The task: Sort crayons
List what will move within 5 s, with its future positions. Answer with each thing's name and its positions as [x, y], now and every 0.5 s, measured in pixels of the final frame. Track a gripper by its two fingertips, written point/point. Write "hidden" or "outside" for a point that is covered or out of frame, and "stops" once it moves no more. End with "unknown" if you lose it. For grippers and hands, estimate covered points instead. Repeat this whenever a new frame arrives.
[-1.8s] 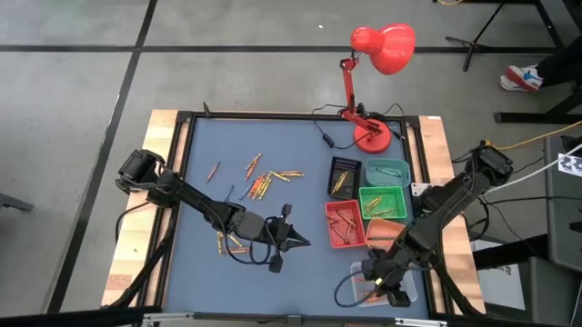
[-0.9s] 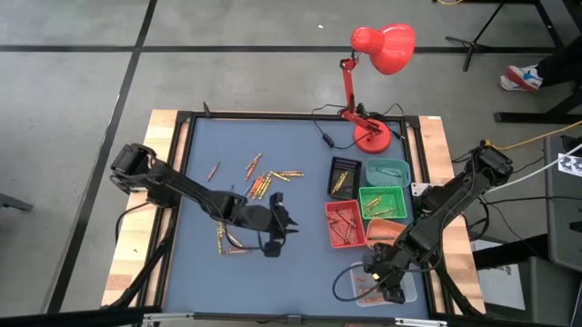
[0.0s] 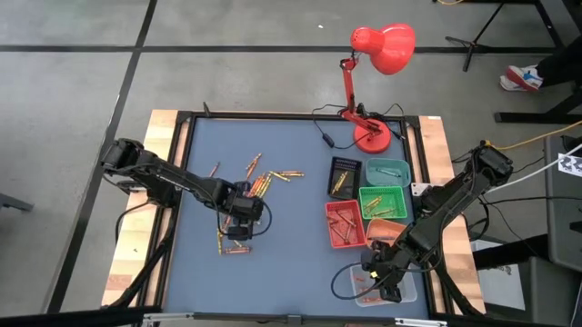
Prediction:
yellow crayon: hidden hidden hidden hidden [297, 207] [298, 207] [298, 207] [303, 204] [328, 191] hidden hidden
robot's left gripper: [251, 213]/[250, 217] [247, 214]/[247, 218] [248, 217]/[248, 218] [275, 221]/[275, 221] [298, 209]/[298, 209] [298, 209]/[298, 209] [298, 209]/[298, 210] [298, 207]/[298, 211] [295, 211]/[295, 217] stops
robot's right gripper: [373, 287]/[372, 278] [372, 288]/[372, 278] [371, 289]/[369, 280] [345, 240]/[346, 229] [321, 219]/[324, 208] [300, 214]/[300, 203] [299, 209]/[299, 206] [299, 207]/[299, 206] [330, 195]/[330, 193] [370, 193]/[371, 191] [375, 198]/[376, 196]

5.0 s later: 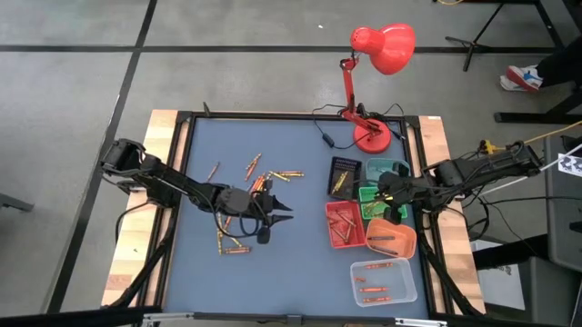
blue crayon: hidden hidden hidden hidden hidden hidden hidden [285, 201] [294, 196] [298, 203] [298, 208]
robot's left gripper: [294, 212]/[294, 217] [290, 209]/[290, 214] [276, 206]/[276, 211] [261, 201]/[261, 206] [254, 202]/[255, 206] [252, 204]/[252, 208] [258, 206]/[258, 206] [277, 205]/[277, 206] [293, 199]/[293, 200] [297, 202]/[297, 202] [296, 211]/[296, 211]
robot's right gripper: [375, 198]/[376, 196] [375, 201]/[377, 195] [374, 202]/[376, 194] [374, 202]/[376, 194] [374, 202]/[375, 194] [365, 203]/[367, 195] [356, 199]/[358, 192] [339, 205]/[341, 196] [318, 210]/[320, 201] [302, 207]/[304, 198] [298, 210]/[299, 200]

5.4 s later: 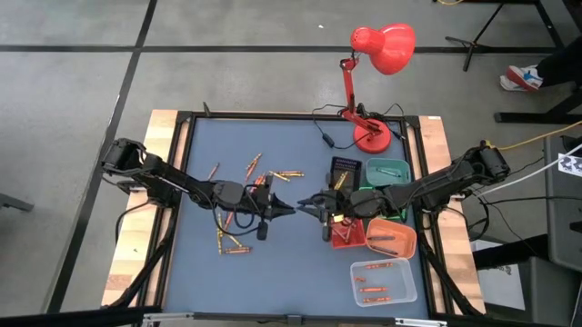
blue crayon: [298, 208] [313, 209] [327, 210] [338, 211] hidden hidden [377, 235] stops
robot's left gripper: [296, 211]/[296, 211] [296, 210]/[296, 211] [295, 210]/[294, 216] [294, 211]/[293, 217] [294, 211]/[293, 217] [291, 212]/[291, 218] [287, 190]/[288, 196] [245, 167]/[249, 171] [211, 168]/[216, 170] [210, 175]/[215, 177] [217, 175]/[217, 175]
robot's right gripper: [298, 207]/[298, 203] [298, 206]/[298, 204] [308, 206]/[308, 205] [356, 225]/[356, 224] [384, 226]/[384, 224] [383, 226]/[384, 224] [382, 228]/[384, 221] [379, 222]/[381, 215] stops

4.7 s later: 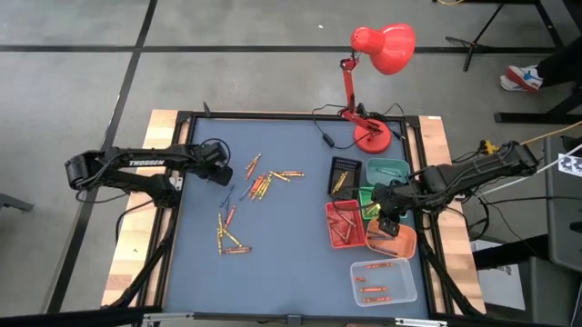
red crayon: [214, 172] hidden hidden [277, 190] [298, 200] [327, 215] [348, 226] [345, 233] stops
robot's left gripper: [211, 176]/[215, 178] [220, 174]/[220, 174] [251, 173]/[251, 173] [274, 177]/[274, 177] [296, 195]/[296, 195] [338, 216]/[338, 216] [349, 222]/[350, 224] [349, 221]/[349, 225] [349, 220]/[350, 224] [339, 211]/[338, 215] [303, 181]/[303, 185]
robot's right gripper: [378, 220]/[380, 213] [375, 220]/[378, 213] [369, 221]/[371, 214] [368, 218]/[370, 211] [366, 215]/[369, 207] stops

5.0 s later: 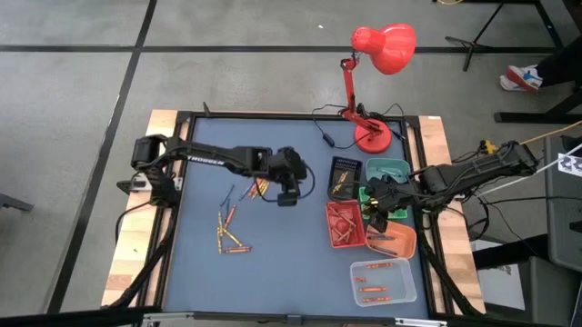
yellow crayon: hidden hidden [279, 176] [279, 176] hidden hidden [270, 195] stops
golden yellow crayon: hidden [292, 174] [292, 174] [292, 174] [292, 174] [293, 176] [307, 183] [334, 177] [344, 174] [343, 179] [345, 186]
robot's left gripper: [302, 179]/[302, 183] [289, 169]/[289, 173] [283, 173]/[283, 177] [276, 178]/[275, 182] [278, 181]/[278, 183] [280, 182]/[280, 183] [302, 184]/[302, 184] [338, 174]/[338, 175] [343, 176]/[343, 176] [341, 174]/[343, 177] [331, 167]/[332, 171]

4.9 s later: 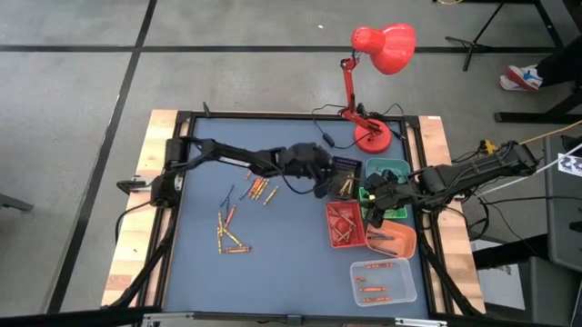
golden yellow crayon: hidden hidden [290, 172] [290, 172] [290, 172] hidden hidden hidden hidden hidden [344, 171]
robot's left gripper: [337, 169]/[339, 174] [304, 166]/[305, 170] [293, 171]/[294, 175] [284, 176]/[285, 181] [290, 175]/[291, 180] [291, 172]/[292, 176] [290, 175]/[291, 178] [290, 178]/[291, 178] [308, 183]/[308, 183] [334, 186]/[334, 186] [342, 172]/[343, 173]

